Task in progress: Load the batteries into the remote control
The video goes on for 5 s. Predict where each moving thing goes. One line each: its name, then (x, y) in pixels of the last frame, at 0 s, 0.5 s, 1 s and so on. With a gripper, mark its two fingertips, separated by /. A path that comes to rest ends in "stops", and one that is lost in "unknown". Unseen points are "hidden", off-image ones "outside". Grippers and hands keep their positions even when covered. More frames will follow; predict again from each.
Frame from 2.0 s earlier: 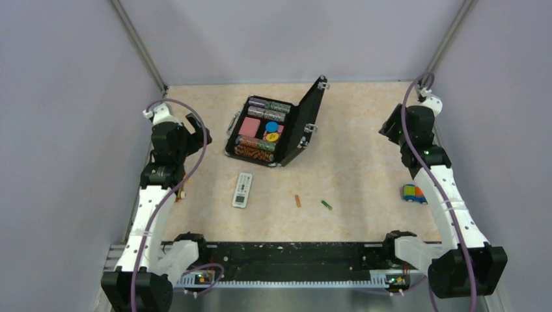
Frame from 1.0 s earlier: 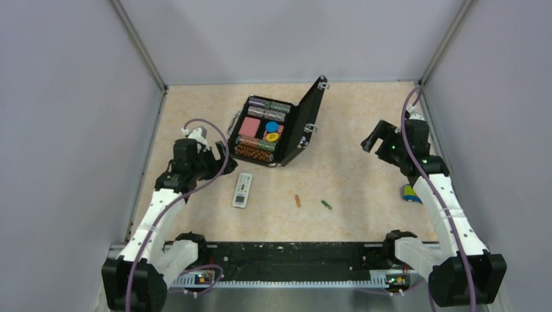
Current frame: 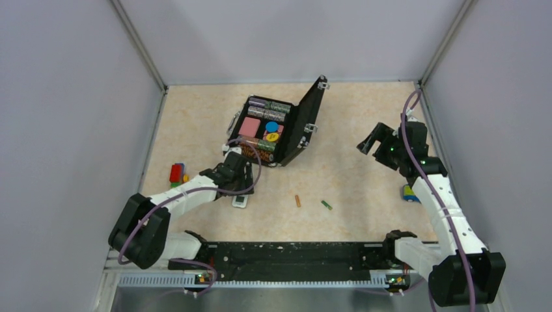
white remote control: (242, 190) (246, 186) (265, 166) (278, 168) (275, 166) (276, 164) (275, 158) (276, 150) stops
robot's left gripper: (232, 191)/(250, 189) (237, 188)/(250, 187) (261, 163)/(272, 167) (278, 160)/(286, 172) (271, 159)/(279, 173) (272, 157)/(280, 170) (258, 144)/(274, 171) (257, 130)/(272, 154) (263, 133)/(271, 147) (260, 140)/(264, 148) (261, 146)/(266, 154)
robot's right gripper: (359, 146)/(378, 156) (358, 149)/(377, 159) (334, 148)/(347, 152) (281, 151)/(295, 154) (278, 151)/(286, 154) (275, 155)/(278, 156) (276, 146)/(279, 149) (280, 141)/(283, 146) (280, 139)/(282, 144) (280, 140)/(282, 145) (282, 132)/(290, 154)

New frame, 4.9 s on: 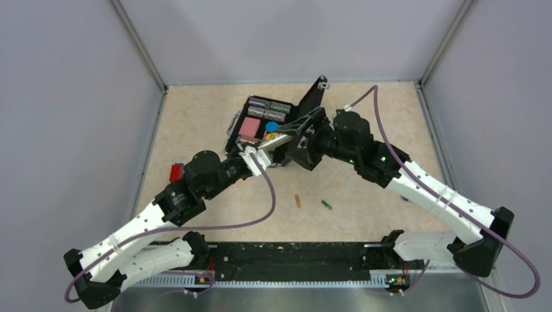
white remote control: (274, 144) (282, 162) (293, 186) (293, 186) (292, 185) (292, 182) (292, 182) (292, 185) (287, 195) (288, 211) (287, 216)
grey battery cover: hidden (293, 154) (305, 178) (306, 180) (306, 182) (306, 181) (306, 182) (306, 187) (299, 197) (299, 213) (297, 218)
robot's left gripper: (260, 143)/(264, 150) (275, 174)/(279, 180) (289, 199)/(291, 204) (293, 205)/(294, 210) (280, 184)/(285, 192) (279, 176)/(285, 178) (280, 178)/(284, 179) (283, 179)/(285, 180) (280, 191)/(284, 191) (281, 207)/(284, 206) (281, 210)/(284, 208)
robot's right gripper: (278, 130)/(286, 153) (299, 136)/(311, 139) (299, 181)/(307, 164) (305, 194)/(305, 191) (302, 197)/(303, 195) (298, 182)/(300, 181) (296, 182)/(297, 182) (296, 181)/(300, 182) (314, 185)/(325, 187) (310, 207)/(320, 210) (306, 208)/(314, 211)

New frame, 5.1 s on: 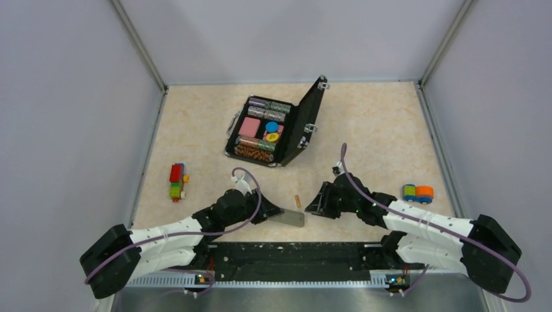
robot's right gripper: (306, 210)/(311, 212) (298, 212)/(303, 214) (297, 219)/(301, 221) (299, 220)/(302, 222) (295, 213)/(299, 215) (296, 216)/(301, 219) (295, 216)/(300, 219) (294, 216)/(298, 219) (295, 217)/(298, 219) (295, 216)/(297, 218) (293, 212)/(295, 215)

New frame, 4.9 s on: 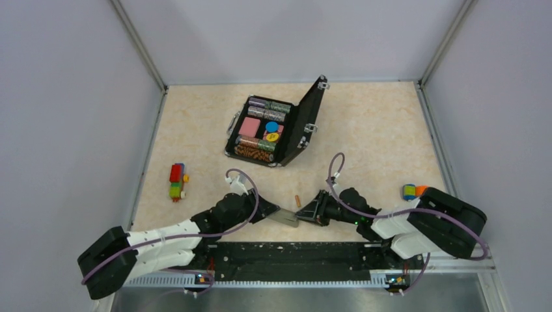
white remote control: (281, 216) (278, 216) (274, 216) (271, 217) (272, 215) (268, 210) (267, 209) (267, 208) (268, 208) (271, 209) (276, 213)
green battery: hidden (326, 205) (326, 205) (326, 205) (326, 205) (326, 205) (326, 205) (329, 206) (335, 207) (337, 199) (332, 181)
grey battery cover: (292, 220) (292, 210) (310, 198) (321, 190) stops
robot's left gripper: (275, 210)/(278, 208) (270, 211)/(274, 209) (265, 212)/(269, 209) (266, 210)/(270, 209) (267, 208)/(271, 210) (263, 203)/(267, 205) (262, 203)/(266, 205) (263, 203)/(267, 204) (264, 202)/(268, 203) (266, 205)/(270, 206) (273, 209)/(277, 208)
robot's right gripper: (294, 214)/(296, 216) (289, 180)/(293, 182) (304, 186)/(312, 188) (322, 200)/(336, 198) (323, 204)/(335, 200) (325, 206)/(332, 203) (325, 205)/(329, 203) (325, 201)/(325, 201) (335, 203)/(336, 203) (341, 206)/(342, 207) (333, 181)/(334, 181)

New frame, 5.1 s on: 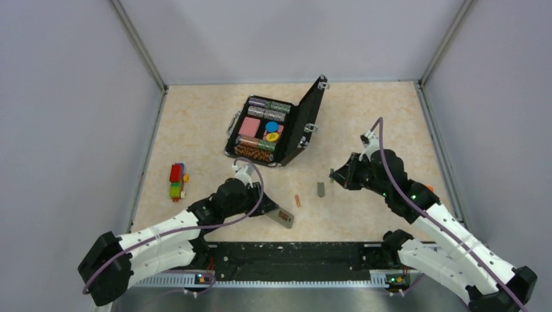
white remote control: (277, 214) (282, 209) (279, 208) (277, 211) (275, 214) (271, 215) (267, 213) stops
green battery: (331, 176) (320, 165) (287, 174) (283, 180) (280, 188) (279, 198) (276, 205) (273, 205) (270, 207) stops
robot's left gripper: (273, 206)/(277, 206) (278, 201)/(282, 200) (273, 199)/(277, 198) (270, 202)/(274, 201) (269, 204)/(273, 202) (266, 209)/(269, 208) (262, 201)/(266, 200) stops
robot's right gripper: (332, 174)/(332, 174) (323, 163)/(323, 162) (286, 174)/(286, 173) (284, 172)/(284, 171) (279, 187)/(279, 187) (283, 195)/(283, 194) (275, 204)/(276, 204) (273, 202)/(273, 202) (270, 206)/(270, 205) stops

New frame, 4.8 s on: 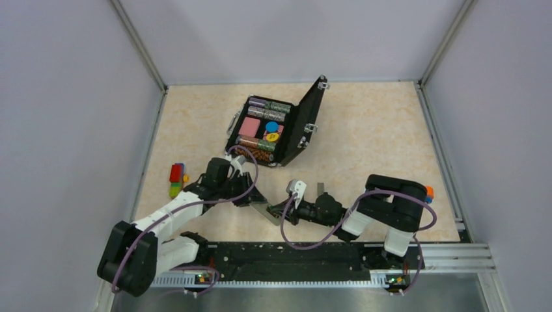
white remote control: (267, 211) (266, 211) (266, 212) (265, 213) (265, 213) (265, 214) (266, 215) (265, 212) (268, 201) (271, 187) (271, 183)
green battery: (269, 209) (268, 209) (269, 209) (269, 211) (269, 212) (270, 213) (271, 215) (270, 213) (273, 201) (276, 187) (276, 183)
robot's left gripper: (262, 203)/(266, 201) (261, 203)/(265, 201) (261, 204)/(265, 202) (261, 204)/(265, 202) (261, 204)/(265, 202) (261, 205)/(265, 203) (261, 205)/(265, 203) (260, 202)/(264, 200) (262, 192)/(266, 190) (264, 178)/(267, 175) (265, 174)/(268, 171)
robot's right gripper: (271, 208)/(271, 208) (270, 208)/(270, 208) (270, 208)/(270, 208) (271, 211)/(271, 210) (271, 212)/(272, 209) (271, 213)/(273, 209) (271, 211)/(274, 202) (272, 205)/(285, 188) (284, 177)/(304, 177) (278, 177)/(294, 188) (273, 172)/(286, 187)

